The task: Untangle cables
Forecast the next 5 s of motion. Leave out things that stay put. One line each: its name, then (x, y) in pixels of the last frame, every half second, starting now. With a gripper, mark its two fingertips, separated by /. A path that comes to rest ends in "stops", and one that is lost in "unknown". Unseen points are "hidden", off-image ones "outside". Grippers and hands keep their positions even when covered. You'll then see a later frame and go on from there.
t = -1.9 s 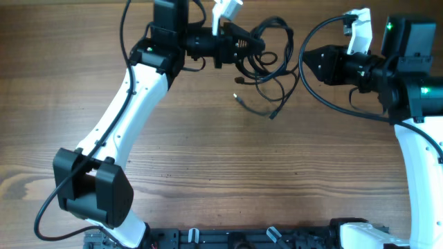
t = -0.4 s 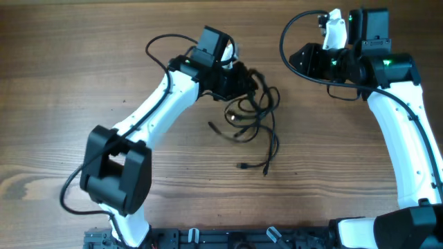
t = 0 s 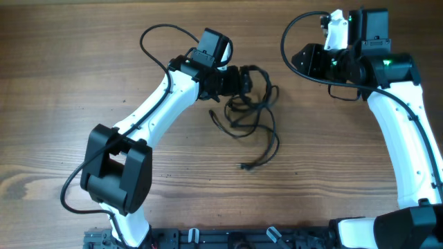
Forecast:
tangled black cables: (251, 111) (239, 105) (239, 105) (242, 96) (255, 84) (273, 72) (274, 71) (276, 73) (283, 77) (283, 77) (272, 81)
robot's left gripper: (222, 90)/(252, 85) (219, 75)/(251, 82) (209, 72)/(235, 89) (221, 81)/(222, 81) (256, 68)/(256, 68) (266, 65)/(266, 65) (269, 70)/(269, 70) (263, 71)/(263, 71) (241, 67)/(241, 67) (259, 76)/(259, 76) (256, 69)/(256, 69)
robot's right gripper: (294, 60)/(305, 62) (295, 61)/(308, 64) (292, 64)/(306, 66) (292, 64)/(306, 67) (272, 54)/(282, 54) (264, 58)/(271, 57) (256, 55)/(266, 46) (269, 51)/(269, 51) (302, 55)/(302, 55) (269, 58)/(269, 58) (241, 74)/(242, 73)

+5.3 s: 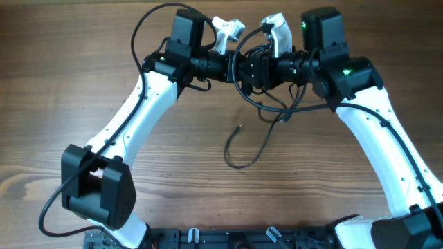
tangled black cables: (262, 83) (263, 83) (264, 85) (264, 88) (273, 80) (271, 77) (256, 95) (255, 95) (255, 95) (253, 88) (251, 81)
robot's left gripper: (259, 70)/(259, 70) (258, 71)/(258, 71) (257, 75)/(257, 75) (262, 72)/(262, 72) (261, 71)/(261, 71) (266, 78)/(268, 78) (238, 83)/(251, 82) (212, 83)/(236, 81) (211, 87)/(226, 87) (221, 81)/(221, 81) (218, 43)/(218, 43)
robot's right gripper: (236, 67)/(249, 62) (241, 66)/(269, 67) (285, 65)/(310, 73) (271, 63)/(282, 65) (261, 58)/(269, 58) (247, 55)/(252, 54) (261, 65)/(262, 65) (279, 68)/(283, 69) (280, 67)/(293, 69) (278, 68)/(292, 71) (264, 64)/(275, 64)

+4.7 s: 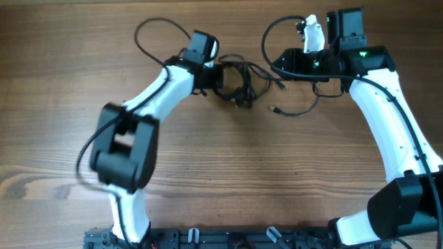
tangled black cables: (252, 84) (250, 78) (251, 80) (255, 92) (262, 99) (261, 108) (257, 117) (256, 121) (256, 122) (258, 125) (258, 129)
robot's left gripper: (216, 78)/(216, 78) (215, 55)/(216, 55) (223, 65)/(223, 65) (230, 71)/(230, 71) (236, 71)/(237, 71) (236, 63)/(236, 63) (221, 38)/(221, 38) (231, 54)/(232, 54) (243, 79)/(260, 73) (255, 93)/(265, 90) (253, 98)/(267, 100)
robot's right gripper: (272, 66)/(285, 67) (261, 64)/(272, 63) (265, 63)/(275, 57) (262, 75)/(264, 73) (263, 82)/(263, 82) (252, 99)/(252, 99) (248, 118)/(256, 118) (270, 89)/(288, 93) (283, 88)/(302, 94) stops

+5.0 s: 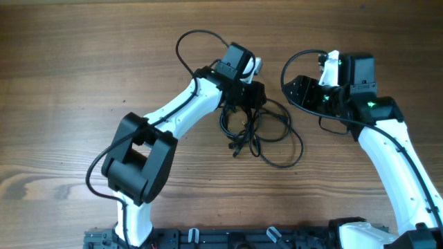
tangled black cables: (258, 129) (258, 129) (260, 126) (264, 123) (268, 120) (269, 120) (270, 121) (272, 114) (274, 103) (279, 91) (281, 72)
robot's left gripper: (253, 98)/(267, 100) (238, 85)/(251, 100) (243, 92)/(252, 109) (248, 97)/(256, 113) (273, 63)/(273, 63) (258, 93)/(265, 94) (259, 115)/(270, 116) (266, 113)/(266, 113) (266, 83)/(266, 83) (270, 70)/(271, 70) (253, 39)/(253, 39)
robot's right gripper: (285, 88)/(304, 95) (285, 91)/(305, 97) (285, 90)/(306, 97) (285, 91)/(307, 97) (285, 91)/(307, 98) (285, 91)/(307, 97) (285, 91)/(307, 98) (285, 91)/(306, 98) (272, 86)/(289, 88) (271, 77)/(284, 80) (304, 78)/(305, 79)

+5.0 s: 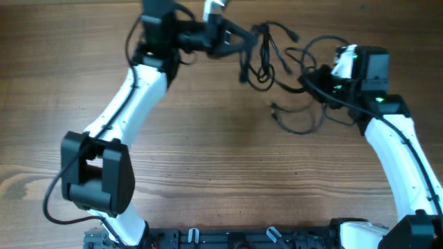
tangled black cables: (281, 72) (280, 62) (284, 68) (291, 81) (298, 94) (302, 102) (303, 99) (305, 99) (309, 100) (312, 99) (306, 107)
robot's left gripper: (253, 39)/(253, 39) (226, 33)/(226, 33) (224, 39)/(224, 39) (225, 56)/(225, 56) (270, 68)/(270, 68) (277, 61)/(277, 61) (282, 64)/(282, 64) (284, 60)/(284, 60) (277, 73)/(278, 73) (264, 96)/(264, 96) (252, 115)/(252, 115)
robot's right gripper: (304, 78)/(305, 79) (342, 79)/(342, 79) (364, 91)/(364, 91) (352, 92)/(355, 96) (324, 81)/(332, 86) (284, 65)/(289, 71) (287, 54)/(291, 62) (280, 59)/(284, 65) (296, 64)/(297, 64) (328, 54)/(328, 54) (357, 51)/(357, 51)

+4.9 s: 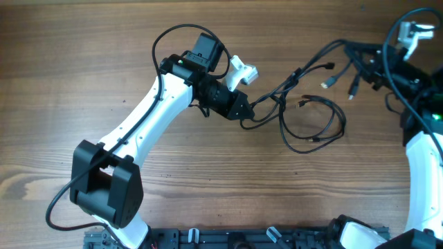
tangled black cables: (307, 105) (303, 116) (292, 116) (297, 108) (291, 112) (278, 116) (278, 116) (278, 116) (280, 119) stops
robot's left gripper: (252, 115)/(252, 115) (249, 115)/(249, 115) (261, 103)/(261, 103) (282, 86)/(282, 86) (283, 82)/(284, 83) (286, 74)/(286, 74) (233, 85)/(250, 80) (240, 95)/(254, 84) (242, 102)/(259, 97) (239, 99)/(251, 108) (243, 108)/(243, 108)
robot's right gripper: (347, 46)/(347, 46) (367, 84)/(367, 84) (372, 78)/(382, 91) (335, 73)/(344, 77) (286, 84)/(299, 81) (291, 84)/(305, 89) (300, 84)/(318, 93) stops

